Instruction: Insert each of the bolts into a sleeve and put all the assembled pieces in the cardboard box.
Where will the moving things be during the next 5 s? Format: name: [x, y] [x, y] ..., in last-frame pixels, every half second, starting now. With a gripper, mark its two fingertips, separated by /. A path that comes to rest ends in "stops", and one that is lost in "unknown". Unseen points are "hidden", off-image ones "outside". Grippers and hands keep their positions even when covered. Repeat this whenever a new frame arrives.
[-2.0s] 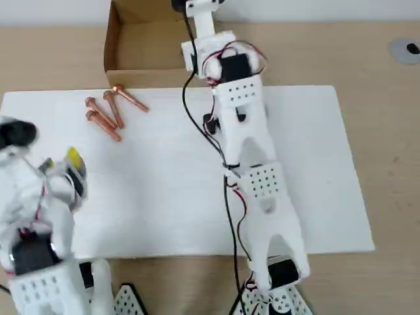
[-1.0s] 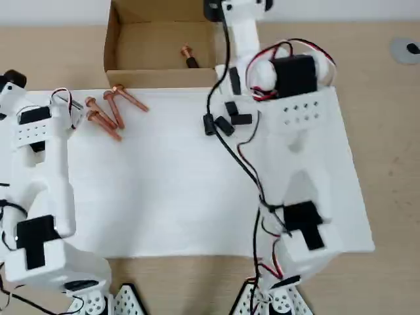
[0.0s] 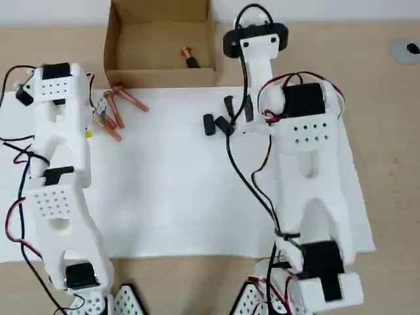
copper bolt: [104, 125] [104, 125] [107, 124] [79, 119] [70, 118] [77, 137] [77, 142] stops
left gripper: [89, 135]/[103, 116] [91, 129]/[104, 114] [96, 122]/[102, 114] [70, 116]/[75, 109] [60, 112]/[68, 106] [70, 133]/[77, 125] stops
right gripper: [251, 116]/[275, 114] [249, 122]/[274, 119] [249, 122]/[274, 119] [249, 122]/[274, 119] [229, 130]/[253, 125] [224, 128]/[245, 116] [220, 129]/[237, 114] [217, 130]/[234, 115] [215, 131]/[232, 116] [213, 133]/[230, 118] [211, 134]/[228, 119]

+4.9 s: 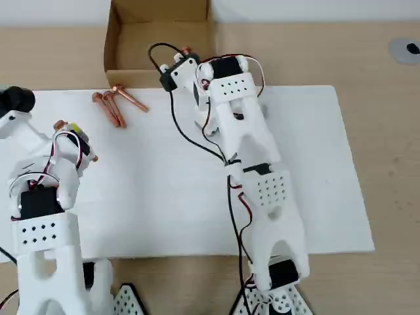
copper bolt: [77, 141] [77, 141] [77, 142] [79, 149] [79, 152] [78, 150] [75, 145] [69, 137] [63, 130] [100, 131] [128, 139]
black sleeve: hidden hidden [219, 133] [219, 133] [215, 135] hidden hidden hidden [166, 141] [162, 163] [158, 177]
black sleeve: hidden hidden [188, 127] [172, 128] [172, 128] [175, 128] stops
left gripper: [68, 135]/[75, 125] [68, 135]/[75, 125] [68, 136]/[75, 126] [70, 142]/[78, 132] [70, 144]/[79, 134] [69, 142]/[78, 132] [62, 137]/[73, 127] [51, 132]/[67, 121] [41, 127]/[61, 115] [80, 125]/[101, 118] [110, 130]/[130, 127]
right gripper: [211, 134]/[228, 119] [211, 136]/[227, 122] [213, 137]/[224, 128] [213, 137]/[224, 128] [209, 139]/[220, 131] [204, 114]/[216, 106] [193, 113]/[206, 105] [179, 128]/[193, 119] [165, 144]/[179, 132] [155, 171]/[169, 158] [151, 185]/[165, 171]

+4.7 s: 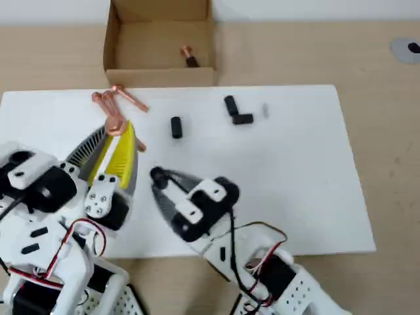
copper bolt: [127, 135] [128, 142] [129, 150] [131, 156] [135, 161] [141, 169] [141, 169] [143, 169] [145, 168] [146, 168] [140, 165]
left gripper: [109, 125]/[129, 121] [111, 134]/[131, 130] [112, 142]/[133, 139] [114, 148]/[135, 147] [117, 149]/[138, 149] [125, 157]/[146, 158] [126, 157]/[146, 158] [128, 157]/[148, 158] [129, 157]/[150, 158] [131, 157]/[152, 158] [125, 155]/[145, 155]

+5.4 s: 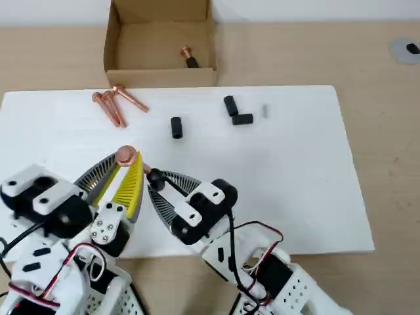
copper bolt: [135, 163] [140, 165] [143, 166] [141, 165] [145, 166] [150, 169] [154, 173] [164, 169] [193, 119] [189, 22] [185, 26]
black sleeve: [156, 179] [156, 179] [157, 180] [157, 180] [158, 179] [159, 180] [158, 182] [165, 175] [194, 148] hidden hidden
left gripper: [119, 153]/[140, 152] [123, 155]/[144, 154] [127, 156]/[147, 156] [125, 155]/[145, 155] [130, 156]/[149, 156] [129, 158]/[154, 159] [126, 160]/[159, 163] [113, 157]/[150, 158] [68, 143]/[106, 133] [73, 141]/[112, 140] [72, 153]/[110, 156]
right gripper: [148, 186]/[163, 171] [149, 187]/[163, 171] [149, 187]/[163, 171] [149, 187]/[163, 171] [151, 187]/[165, 171] [152, 188]/[165, 171] [152, 189]/[165, 172] [158, 182]/[173, 166] [185, 125]/[202, 114] [182, 27]/[198, 21] [178, 30]/[193, 26]

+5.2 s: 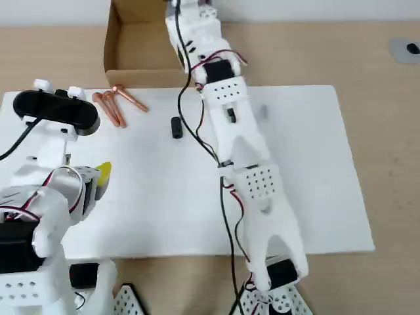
copper bolt: [183, 28] [183, 45] [183, 51] stops
left gripper: [71, 157]/[110, 163] [71, 159]/[110, 165] [71, 162]/[111, 168] [63, 168]/[105, 173] [60, 169]/[101, 166] [65, 139]/[98, 126] [72, 111]/[97, 88] [83, 114]/[101, 93] [88, 121]/[105, 103] [87, 119]/[104, 101] [90, 123]/[106, 108]
right gripper: [177, 31]/[190, 28] [176, 49]/[190, 45] [176, 54]/[191, 50] [177, 51]/[198, 44] [184, 39]/[208, 32] [200, 58]/[224, 51] [213, 87]/[238, 80] [211, 117]/[235, 109] [211, 118]/[235, 110] [210, 122]/[234, 114] [210, 123]/[234, 115]

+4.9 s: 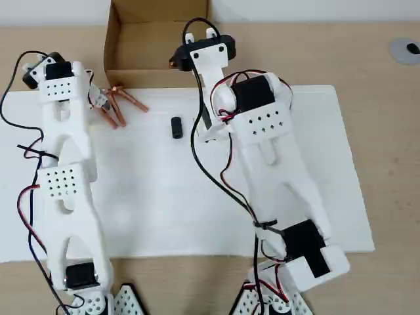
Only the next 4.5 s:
copper bolt: [103, 114] [102, 115] [98, 128] [94, 148] [90, 168] [88, 177] stops
black sleeve: [177, 127] [177, 127] [177, 127] [177, 127] [177, 127] [177, 127] [177, 127] [177, 127] [178, 128] [184, 132]
left gripper: [89, 123]/[106, 108] [93, 120]/[104, 109] [93, 129]/[100, 122] [87, 148]/[96, 141] [82, 167]/[92, 160] [80, 176]/[90, 169] [79, 179]/[89, 172] stops
right gripper: [210, 123]/[234, 115] [210, 123]/[234, 115] [206, 124]/[230, 116] [199, 126]/[223, 118] [193, 128]/[216, 120] [183, 128]/[206, 121] [171, 126]/[194, 122] [163, 126]/[186, 123] [171, 130]/[191, 127] [177, 132]/[192, 128]

